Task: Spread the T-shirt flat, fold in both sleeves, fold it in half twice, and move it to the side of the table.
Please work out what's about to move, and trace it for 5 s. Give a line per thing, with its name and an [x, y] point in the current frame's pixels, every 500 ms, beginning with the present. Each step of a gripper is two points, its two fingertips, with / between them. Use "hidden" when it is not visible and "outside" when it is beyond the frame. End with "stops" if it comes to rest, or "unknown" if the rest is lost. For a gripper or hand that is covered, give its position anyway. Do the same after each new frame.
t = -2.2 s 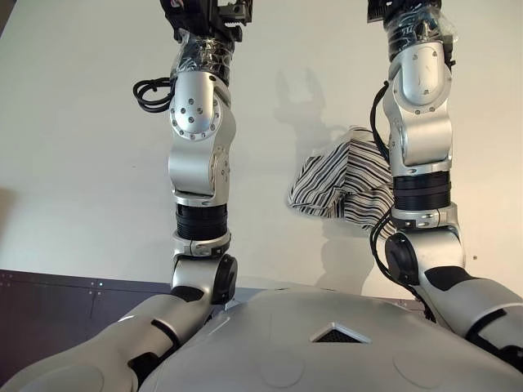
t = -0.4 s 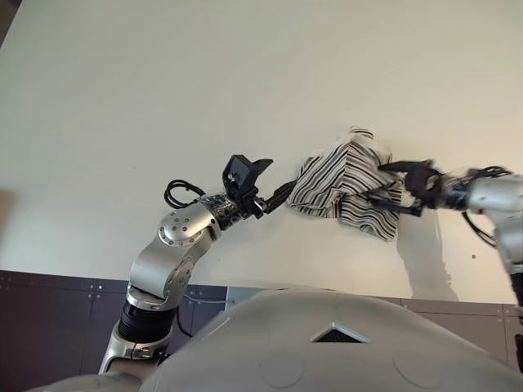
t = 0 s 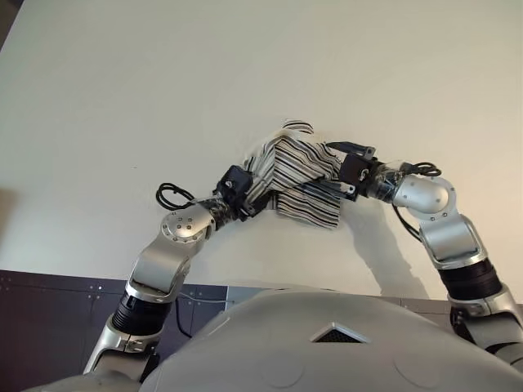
black-and-white striped T-shirt: [296, 172] [289, 152] [305, 173] [225, 125] [199, 104] [200, 104] [227, 132] [259, 166] stops
left gripper: [260, 166]/[276, 189] [229, 154]/[244, 164] [201, 150]/[209, 155] [213, 135]/[231, 147] [199, 99]/[217, 117] [167, 69]/[194, 81] [166, 59]/[195, 73] [171, 65]/[197, 83] [141, 124]/[161, 139] [140, 137]/[159, 152] [172, 147]/[186, 170]
right gripper: [311, 181]/[325, 145] [323, 123]/[345, 92] [341, 180]/[350, 147] [343, 145]/[360, 114] [333, 119]/[355, 91] [333, 108]/[357, 80] [332, 146]/[350, 117] [327, 196]/[338, 166] [314, 197]/[322, 177] [320, 191]/[322, 186] [329, 175]/[330, 170]

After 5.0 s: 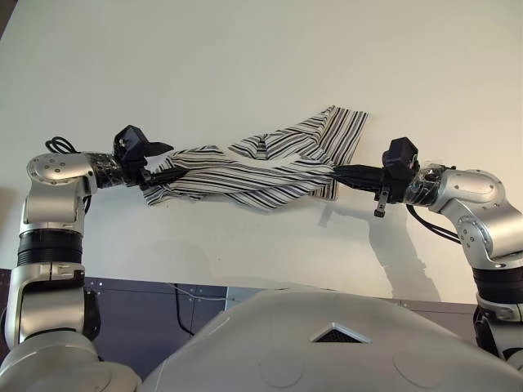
black-and-white striped T-shirt: [261, 164] [261, 166] [264, 119] [268, 72] [283, 42] [298, 12] [295, 88] [291, 163] [291, 176] [290, 182] [300, 172]
left gripper: [174, 148]/[188, 171] [172, 145]/[186, 164] [148, 73]/[159, 82] [124, 0]/[131, 0] outside outside outside [233, 237]/[236, 242] [231, 252]/[239, 271] [216, 215]/[230, 255] [174, 152]/[194, 171]
right gripper: [329, 174]/[331, 169] [327, 182]/[329, 177] [362, 91]/[366, 89] [397, 0]/[402, 0] outside outside outside [351, 247]/[352, 242] [372, 252]/[378, 227] [365, 212]/[385, 177] [363, 144]/[392, 117]

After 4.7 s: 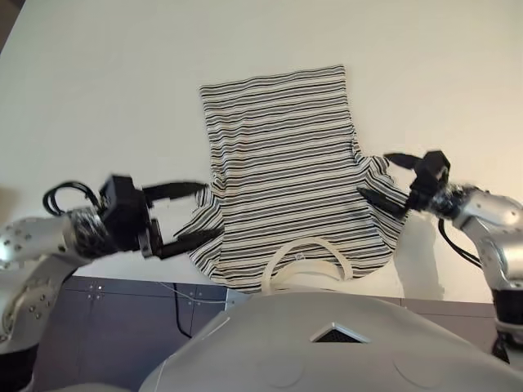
black-and-white striped T-shirt: [290, 182] [306, 165] [312, 158] [312, 158] [312, 158] [312, 158] [312, 158] [314, 157] stops
left gripper: [208, 185]/[224, 231] [152, 130]/[175, 131] [127, 105]/[163, 96] [149, 139]/[182, 150] [194, 183]/[204, 213] [207, 172]/[207, 193] [209, 176]/[208, 182] [229, 177]/[228, 182] [259, 179]/[261, 186] [212, 148]/[231, 160] [156, 154]/[180, 160]
right gripper: [356, 189]/[383, 155] [367, 113]/[398, 91] [376, 91]/[411, 72] [395, 122]/[432, 105] [412, 153]/[448, 140] [404, 147]/[438, 134] [398, 147]/[433, 134] [402, 146]/[434, 131] [404, 139]/[437, 123] [428, 152]/[456, 129] [427, 198]/[437, 176]

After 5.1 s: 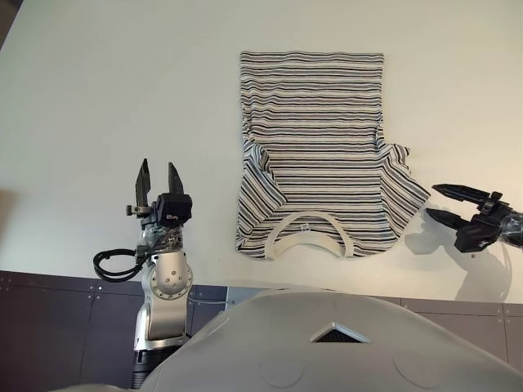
black-and-white striped T-shirt: [317, 156] [317, 156] [317, 156] [316, 155] [312, 154] [311, 154] [311, 154] [311, 154] [311, 154] [314, 146] [317, 135]
left gripper: [145, 158]/[170, 162] [152, 160]/[175, 164] [158, 162]/[181, 167] [162, 170]/[183, 176] [164, 159]/[184, 166] [174, 168]/[190, 180] [197, 187]/[208, 197] [222, 207]/[227, 215] [247, 227]/[247, 232] [253, 181]/[252, 186] [254, 119]/[254, 124]
right gripper: [425, 209]/[431, 187] [422, 203]/[425, 187] [419, 196]/[419, 188] [409, 181]/[408, 176] [367, 186]/[366, 181] [385, 172]/[403, 154] [386, 185]/[402, 168] [379, 207]/[387, 195] [371, 228]/[371, 222] [376, 189]/[376, 184] [385, 135]/[386, 129]

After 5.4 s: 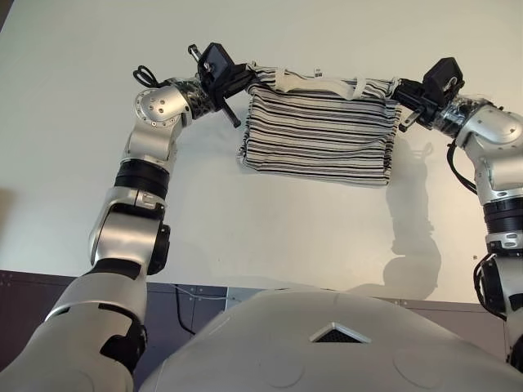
black-and-white striped T-shirt: [320, 127] [323, 124] [326, 121] [336, 128] [327, 146] [296, 178] [288, 185] [289, 184] [291, 184] [296, 182] [308, 177]
left gripper: [254, 69]/[255, 74] [204, 49]/[211, 53] [155, 29]/[167, 31] [140, 56]/[153, 55] [145, 69]/[158, 67] [148, 71]/[160, 69] [200, 124]/[209, 129] [241, 172]/[248, 181] [243, 181]/[251, 191] [227, 160]/[237, 170] [200, 187]/[206, 200]
right gripper: [391, 91]/[394, 86] [390, 77]/[397, 68] [389, 62]/[401, 50] [392, 117]/[400, 102] [345, 113]/[353, 92] [335, 194]/[338, 176] [325, 161]/[330, 147] [329, 107]/[338, 96] [348, 96]/[358, 88] [337, 165]/[345, 153] [375, 185]/[380, 167]

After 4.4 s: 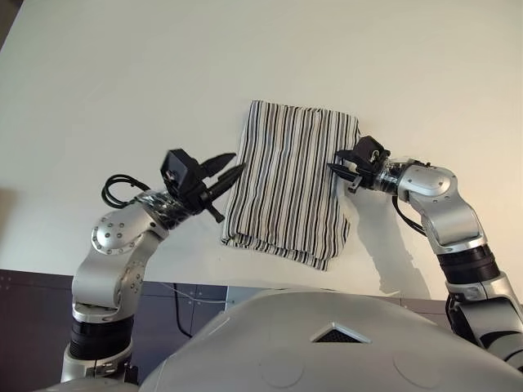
black-and-white striped T-shirt: [293, 183] [308, 177] [308, 177] [308, 177] [308, 177] [311, 178] [314, 169] [317, 155] [321, 144] [325, 131] [396, 118]
left gripper: [236, 154]/[246, 164] [190, 184]/[199, 194] [236, 202]/[235, 224] [254, 215]/[247, 238] [253, 226]/[248, 238] [253, 230]/[252, 235] [256, 155]/[255, 160] [265, 114]/[266, 118] [229, 57]/[243, 67] [187, 35]/[208, 39] [151, 53]/[169, 43]
right gripper: [327, 164]/[334, 154] [379, 169]/[388, 151] [356, 250]/[349, 229] [352, 251]/[343, 229] [342, 252]/[334, 234] [346, 247]/[343, 241] [362, 174]/[364, 167] [367, 139]/[369, 133] [377, 115]/[389, 105] [362, 107]/[379, 95] [398, 99]/[411, 92]

